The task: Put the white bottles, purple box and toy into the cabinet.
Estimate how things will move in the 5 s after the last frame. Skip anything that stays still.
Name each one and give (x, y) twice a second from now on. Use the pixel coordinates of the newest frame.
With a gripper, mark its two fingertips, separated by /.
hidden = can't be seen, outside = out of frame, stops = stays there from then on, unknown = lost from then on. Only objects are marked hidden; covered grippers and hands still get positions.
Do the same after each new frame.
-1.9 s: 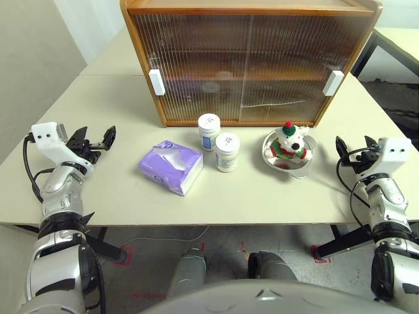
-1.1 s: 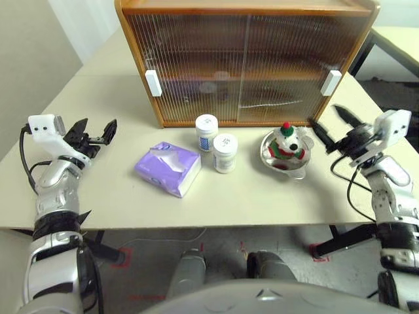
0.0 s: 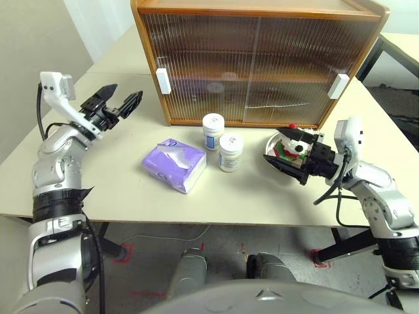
ribbed glass sliding door: (203, 66) (202, 66) (205, 66) (207, 67) (215, 67) (236, 68) (257, 69) (269, 69) (279, 69) stops
purple tissue pack: (174, 165) (174, 166) (174, 165) (174, 165) (174, 165) (173, 166) (172, 167) (171, 167) (170, 168) (168, 169) (166, 169)
white bottle with blue label: (213, 132) (212, 132) (212, 132) (213, 132) (212, 132) (211, 132) (210, 132) (209, 133) (208, 133) (207, 133) (204, 133)
left gripper: (117, 84)/(142, 91) (138, 82)/(155, 88) (146, 81)/(158, 85) (155, 80)/(161, 83) (166, 79)/(169, 80) (187, 78)/(190, 79) (207, 77)/(210, 79) (219, 77)/(222, 78) (229, 76)/(231, 77) (229, 79)/(232, 80) (212, 63)/(215, 65)
right gripper: (263, 155)/(276, 128) (263, 151)/(277, 125) (263, 149)/(278, 124) (263, 148)/(279, 122) (264, 146)/(280, 121) (265, 145)/(282, 121) (266, 145)/(283, 120) (267, 145)/(285, 120) (268, 144)/(286, 120) (272, 140)/(292, 117) (272, 136)/(293, 113)

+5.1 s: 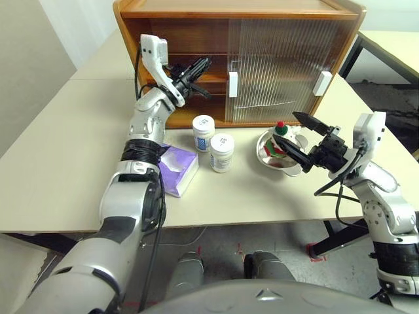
purple tissue pack: (166, 169) (168, 168) (168, 167) (166, 168) (164, 169) (163, 169) (163, 169) (165, 161) (164, 130) (171, 105) (175, 78)
left gripper: (208, 58)/(211, 61) (156, 76)/(160, 82) (156, 128)/(150, 163) (162, 139)/(146, 171) (165, 164)/(146, 196) (170, 171)/(151, 200) (167, 166)/(152, 188) (168, 163)/(161, 176) (167, 132)/(162, 145) (167, 107)/(170, 120) (175, 79)/(179, 93)
right gripper: (272, 135)/(293, 113) (270, 134)/(289, 112) (268, 133)/(285, 111) (268, 134)/(286, 113) (271, 137)/(289, 116) (271, 141)/(287, 118) (271, 140)/(287, 117) (270, 137)/(288, 115) (268, 135)/(285, 113) (264, 135)/(282, 112) (264, 134)/(282, 113)

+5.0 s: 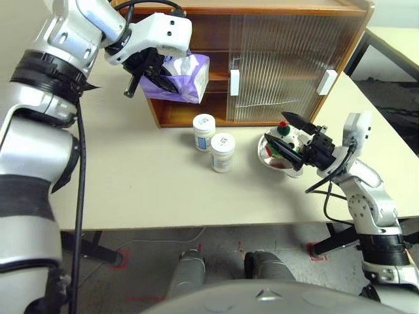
purple tissue pack: (175, 78) (181, 70) (183, 65) (183, 61) (181, 60) stops
left gripper: (175, 79)/(179, 93) (183, 70)/(187, 84) (187, 65)/(191, 78) (190, 59)/(193, 73) (194, 51)/(196, 73) (198, 44)/(198, 73) (201, 36)/(206, 68) (196, 67)/(198, 71) (193, 73)/(196, 76) (177, 76)/(180, 78) (179, 75)/(183, 76)

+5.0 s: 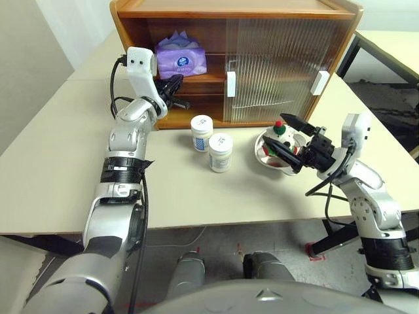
purple tissue pack: (181, 58) (179, 55) (175, 53) (173, 52) stops
white bottle with blue label: (202, 133) (202, 134) (202, 134) (199, 135) (199, 135) (199, 134) (199, 134) (198, 134) (198, 134) (197, 130) (193, 113)
left gripper: (179, 75)/(183, 76) (178, 65)/(182, 67) (175, 62)/(178, 63) (188, 60)/(191, 61) (183, 78)/(189, 87) (176, 110)/(187, 129) (179, 127)/(192, 145) (186, 130)/(200, 148) (191, 130)/(205, 147) (192, 129)/(204, 142) (186, 114)/(201, 124)

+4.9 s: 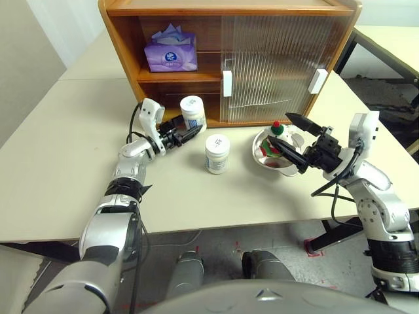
white bottle with blue label: (194, 114) (188, 109) (182, 104) (179, 101) (182, 101) stops
left gripper: (187, 115)/(202, 125) (180, 111)/(197, 118) (172, 106)/(192, 111) (168, 103)/(190, 107) (172, 104)/(192, 108) (168, 105)/(196, 108) (165, 103)/(195, 106) (166, 108)/(192, 110) (171, 106)/(178, 107) (168, 102)/(171, 102) (169, 102)/(172, 103)

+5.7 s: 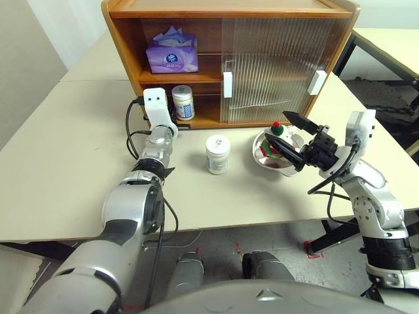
white bottle with blue label: (183, 103) (189, 102) (196, 101) (200, 100) (200, 100) (202, 100) (203, 99) (202, 99) stops
white bottle with pale label: (217, 154) (217, 154) (216, 155) (215, 155) (215, 155) (216, 155) (218, 154) (217, 154) (210, 146) (203, 138) (198, 132)
left gripper: (170, 103)/(173, 104) (175, 101)/(178, 101) (182, 99)/(185, 100) (183, 98)/(187, 99) (176, 109)/(179, 109) (172, 120)/(183, 130) (180, 134)/(194, 154) (202, 151)/(209, 176) (199, 144)/(208, 164) (195, 138)/(208, 152) (192, 132)/(208, 142)

